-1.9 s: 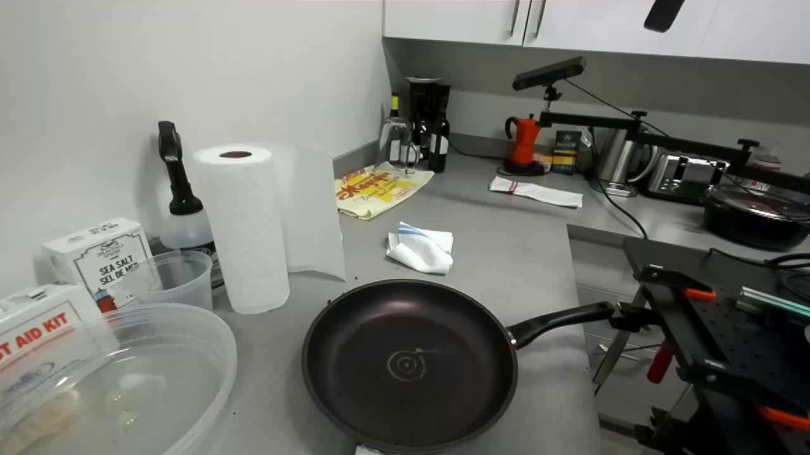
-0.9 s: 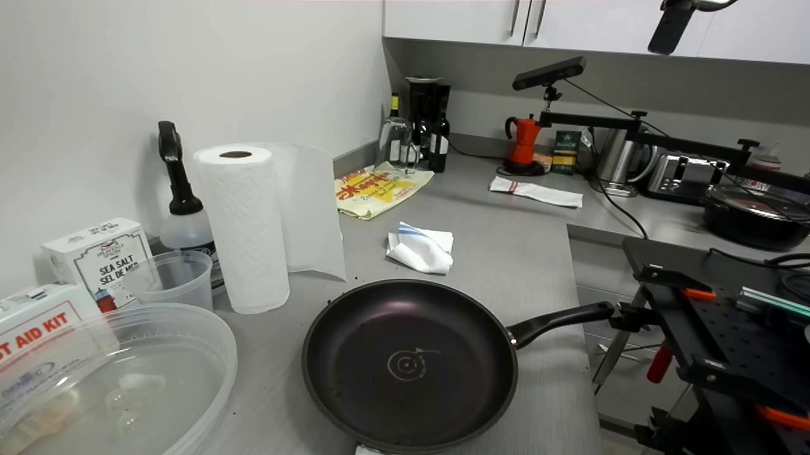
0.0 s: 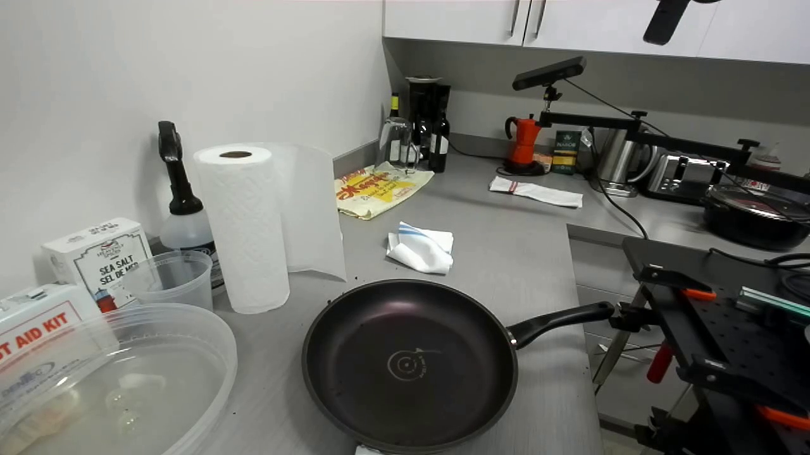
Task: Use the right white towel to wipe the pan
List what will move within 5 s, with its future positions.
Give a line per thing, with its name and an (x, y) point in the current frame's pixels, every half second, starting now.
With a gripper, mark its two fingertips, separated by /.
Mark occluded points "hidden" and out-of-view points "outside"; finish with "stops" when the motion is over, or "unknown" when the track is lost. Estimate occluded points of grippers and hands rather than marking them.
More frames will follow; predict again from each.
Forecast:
gripper: (651, 41)/outside (620, 75)/(644, 50) (553, 147)/(538, 149) (515, 195)/(484, 208) (476, 205)/(439, 218) (452, 200)/(414, 211) (454, 197)/(416, 205) (452, 205)/(415, 211) (446, 212)/(413, 218) (447, 221)/(416, 228) (446, 230)/(415, 237)

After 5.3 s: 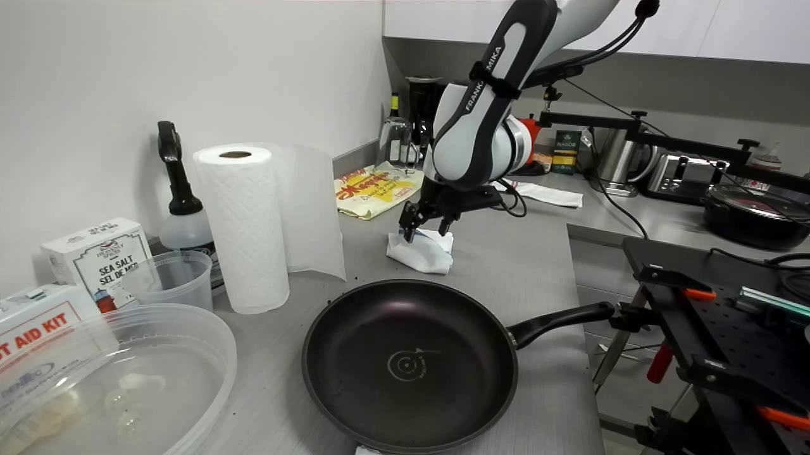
white towel with blue stripes: (420, 249) (420, 249) (420, 249) (420, 249) (419, 250) (418, 250) (416, 248) (414, 247) (407, 239) (390, 216) (384, 194)
gripper: (440, 234)/(410, 241) (435, 233)/(405, 240) (440, 238)/(411, 245) (444, 245)/(415, 254) (440, 249)/(410, 257) (434, 254)/(414, 259) (425, 255)/(421, 256) (425, 255)/(421, 256) (419, 249)/(415, 250) (399, 222)/(395, 223) (394, 198)/(389, 198)

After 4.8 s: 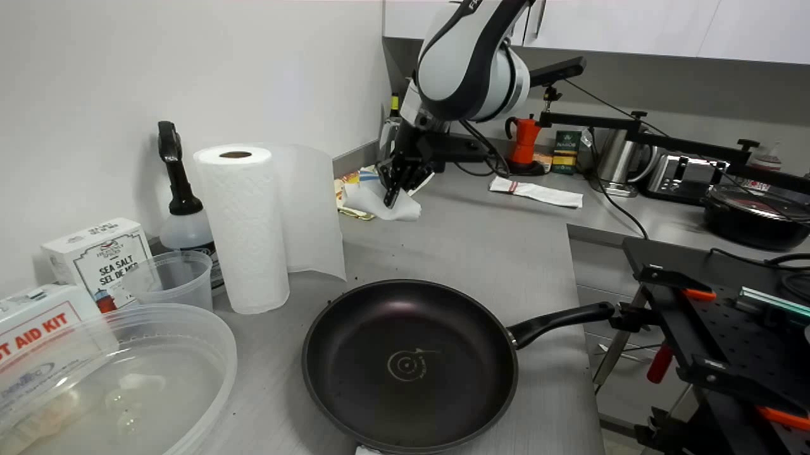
white towel with blue stripes: (381, 197) (389, 189) (401, 208) (415, 221) (432, 233) (436, 253) (428, 276) (419, 297) (405, 294) stops
gripper: (393, 206)/(389, 207) (403, 198)/(398, 198) (415, 219)/(410, 219) (432, 233)/(427, 235) (449, 238)/(445, 240) (459, 264)/(456, 266) (459, 294)/(455, 297) (437, 304)/(433, 308) (421, 299)/(417, 302) stops

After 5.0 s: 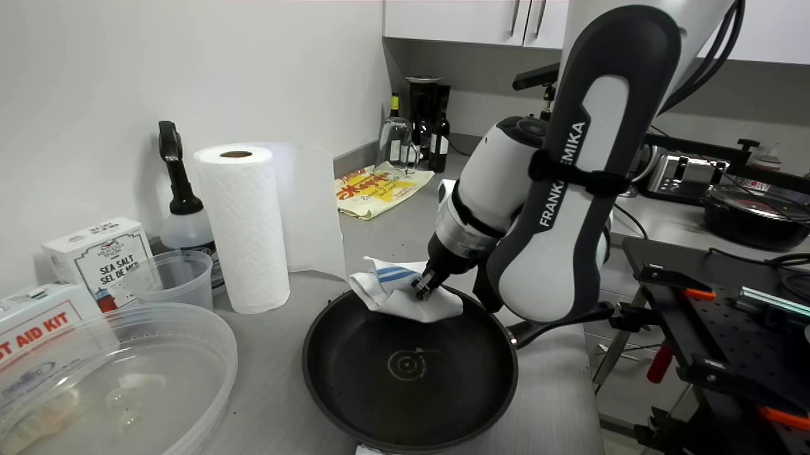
white towel with blue stripes: (404, 292) (406, 291) (406, 292) (412, 303) (416, 316) (415, 336) (423, 359) (430, 378) (431, 393) (427, 407) (412, 411)
gripper: (423, 294)/(419, 298) (425, 293)/(421, 297) (426, 295)/(422, 299) (430, 305)/(427, 309) (432, 323)/(428, 327) (433, 346)/(428, 350) (442, 368)/(437, 373) (453, 394)/(447, 399) (453, 407)/(448, 411) (455, 425)/(448, 430) (437, 429)/(430, 433)

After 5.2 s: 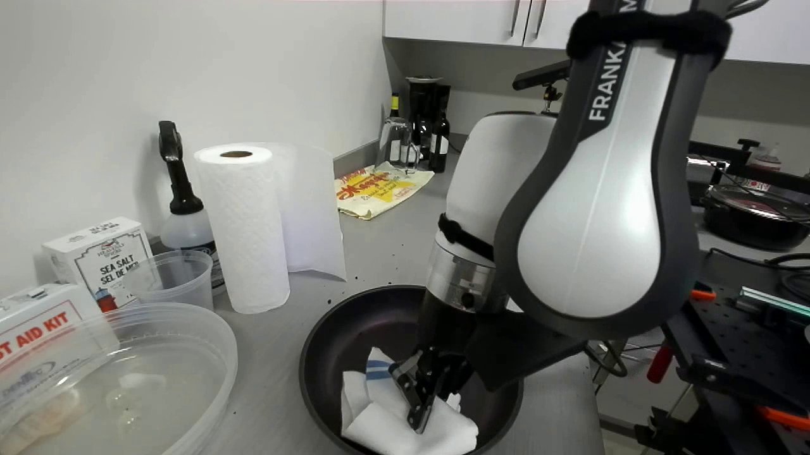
white towel with blue stripes: (406, 412) (372, 359) (380, 260) (408, 217) (426, 215) (435, 226) (444, 237) (448, 246) (449, 254) (451, 270) (452, 277)
gripper: (423, 424)/(416, 427) (390, 374)/(382, 376) (391, 263)/(385, 264) (423, 219)/(418, 220) (448, 221)/(444, 222) (458, 239)/(455, 240) (462, 247)/(458, 248) (462, 251)/(459, 253) (464, 258)/(461, 261) (470, 257)/(461, 265) (477, 250)/(459, 268)

